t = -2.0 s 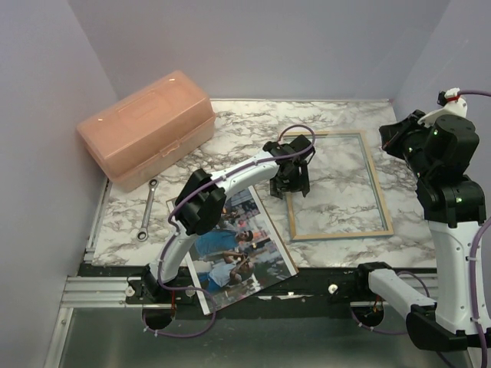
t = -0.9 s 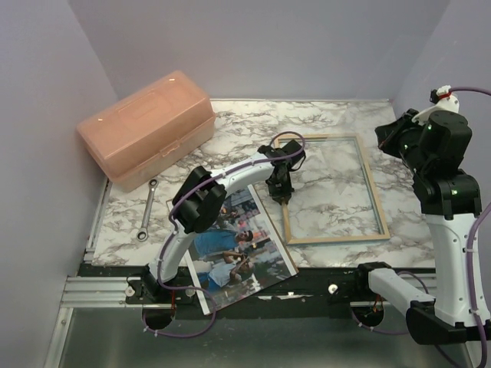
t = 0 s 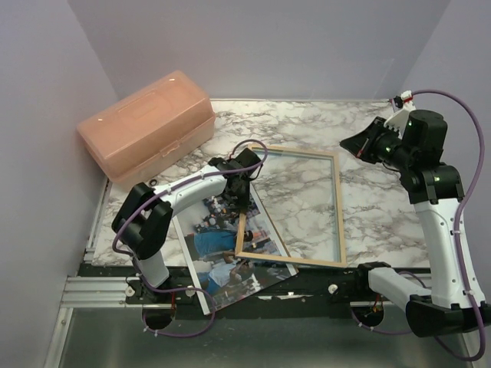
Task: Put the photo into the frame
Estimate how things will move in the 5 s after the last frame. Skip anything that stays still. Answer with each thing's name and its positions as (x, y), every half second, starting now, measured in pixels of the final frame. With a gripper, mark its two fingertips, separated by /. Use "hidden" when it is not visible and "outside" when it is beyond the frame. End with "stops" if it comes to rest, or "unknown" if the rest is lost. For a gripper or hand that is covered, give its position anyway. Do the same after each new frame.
wooden picture frame: (292, 202) (288, 206) (288, 206) (288, 206) (288, 206) (288, 206) (288, 206) (288, 206) (288, 206) (283, 208) (272, 206)
clear glass pane: (309, 144) (300, 153) (295, 156) (295, 155) (293, 157) (289, 161) (284, 166) (282, 174) (285, 180) (283, 185) (279, 189)
robot's left gripper: (242, 212)/(245, 212) (235, 213)/(248, 212) (234, 210)/(248, 210) (240, 198)/(247, 198) (239, 198)/(240, 198) (226, 200)/(239, 200) (224, 207)/(236, 207) (222, 212)/(234, 213) (232, 218)/(246, 219) (232, 221)/(235, 221) (220, 223)/(229, 223)
robot's right gripper: (343, 142)/(344, 142) (333, 152)/(333, 152) (329, 153)/(329, 153) (328, 152)/(328, 152) (328, 153)/(328, 153) (324, 157)/(324, 157) (318, 163)/(318, 163) (317, 172)/(317, 172) (321, 177)/(321, 177) (319, 181)/(319, 181) (314, 186)/(314, 186)

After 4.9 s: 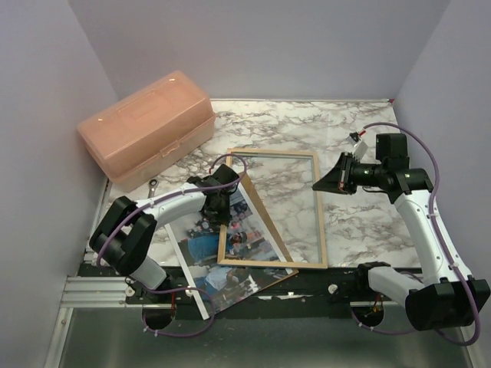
clear glass pane: (279, 189) (277, 188) (275, 187) (273, 189) (272, 192) (272, 193) (271, 195) (271, 197) (272, 198) (272, 200) (273, 202)
robot's left gripper: (223, 223)/(227, 223) (213, 219)/(226, 218) (215, 222)/(222, 220) (217, 221)/(222, 220) stops
robot's right gripper: (315, 186)/(315, 186) (311, 183)/(311, 183) (308, 179)/(308, 179) (306, 182)/(306, 182) (304, 184)/(304, 185) (301, 186)/(301, 186) (299, 187)/(299, 187) (298, 188)/(298, 188) (301, 191)/(301, 191) (304, 194)/(304, 195) (301, 197)/(302, 197)

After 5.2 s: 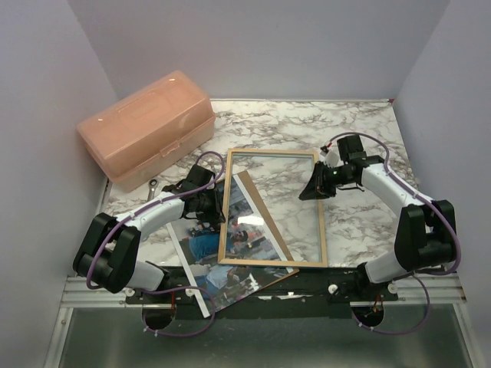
wooden picture frame: (272, 206) (273, 206) (273, 205) (273, 205) (273, 205) (273, 205) (288, 203) (313, 195) (329, 188) (336, 189) (336, 189)
clear glass pane: (273, 203) (273, 205) (273, 205) (273, 205) (273, 205) (273, 205) (288, 203) (313, 195) (329, 188) (336, 189) (336, 189)
robot's left gripper: (220, 220)/(224, 219) (220, 220)/(224, 219) (220, 220)/(224, 219) (220, 219)/(224, 219) (216, 220)/(225, 219) (220, 222)/(232, 221) (235, 219)/(239, 219) (263, 207)/(267, 207) (283, 198)/(288, 197) (288, 202)/(302, 200) (265, 200)/(280, 195)
robot's right gripper: (300, 197)/(302, 198) (292, 197)/(306, 202) (292, 197)/(312, 203) (295, 197)/(317, 202) (298, 195)/(322, 200) (300, 192)/(324, 196) (300, 187)/(323, 192) (301, 188)/(325, 193) (304, 188)/(328, 193) (305, 188)/(330, 193) (301, 189)/(324, 194)

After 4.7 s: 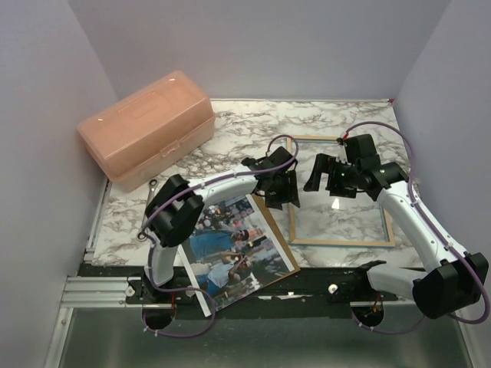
printed photo: (226, 241) (226, 241) (226, 241) (226, 241) (224, 241) (227, 239) (230, 237) (233, 235) (231, 223) (221, 212) (213, 208)
robot's left gripper: (282, 207)/(298, 204) (230, 202)/(246, 195) (177, 225)/(197, 213) (174, 239)/(194, 226) (171, 239)/(192, 227) (176, 237)/(196, 225) (187, 222)/(204, 211) (200, 216)/(205, 213) (201, 207)/(201, 207) (196, 192)/(197, 192) (188, 189)/(189, 189)
robot's right gripper: (305, 188)/(330, 193) (288, 200)/(310, 204) (252, 226)/(274, 226) (251, 226)/(274, 226) (250, 225)/(272, 226) (248, 225)/(270, 226) (248, 223)/(269, 226) (253, 218)/(274, 221) (263, 209)/(287, 211) (252, 196)/(277, 196) (229, 201)/(252, 198)

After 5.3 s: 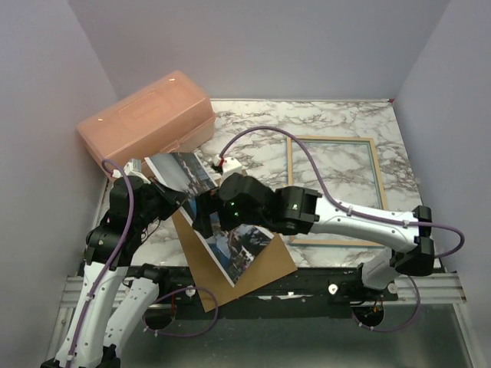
printed photo: (213, 211) (211, 212) (212, 213) (212, 214) (231, 200) (255, 184) (298, 162) (329, 176) (280, 191) (248, 188) (260, 167)
robot's left gripper: (186, 194)/(187, 194) (188, 197)/(188, 197) (188, 197)/(189, 197) (187, 197)/(189, 195) (181, 203)/(198, 187) (183, 199)/(200, 185) (214, 209)/(234, 197) (251, 213)/(273, 205) (241, 214)/(264, 207) (212, 222)/(236, 215) (223, 221)/(245, 214)
robot's right gripper: (194, 224)/(222, 211) (184, 247)/(212, 229) (197, 240)/(216, 228) (209, 230)/(210, 229) (216, 227)/(216, 227) (253, 187)/(253, 187) (312, 161)/(312, 161) (320, 163)/(320, 163) (273, 184)/(273, 184) (231, 192)/(231, 192) (259, 166)/(260, 166)

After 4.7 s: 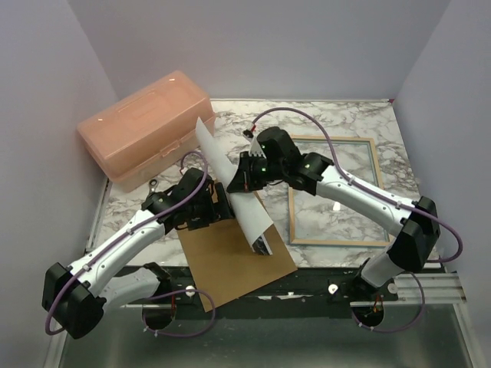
wooden picture frame: (336, 189) (336, 189) (336, 189) (336, 189) (334, 190) (322, 191) (301, 195) (278, 200) (272, 201) stops
printed photo: (236, 188) (276, 153) (319, 159) (344, 163) (340, 164) (329, 168) (313, 172) (293, 178) (280, 184) (270, 184) (265, 181)
clear glass pane: (336, 189) (336, 189) (336, 189) (336, 189) (334, 190) (322, 191) (301, 195) (278, 200) (272, 201) stops
robot's left gripper: (209, 223)/(233, 216) (239, 216)/(261, 210) (279, 205)/(300, 199) (290, 203)/(299, 200) (287, 205)/(291, 205) (276, 206)/(279, 205) (254, 207)/(258, 207) (226, 217)/(229, 216) (216, 214)/(237, 209) (196, 186)/(223, 179) (196, 190)/(223, 183)
robot's right gripper: (229, 188)/(229, 188) (284, 158)/(284, 158) (330, 149)/(330, 149) (349, 147)/(349, 147) (347, 147)/(347, 147) (337, 145)/(337, 146) (318, 151)/(319, 151) (295, 159)/(296, 159) (284, 165)/(284, 165) (273, 165)/(273, 165) (286, 190)/(286, 190)

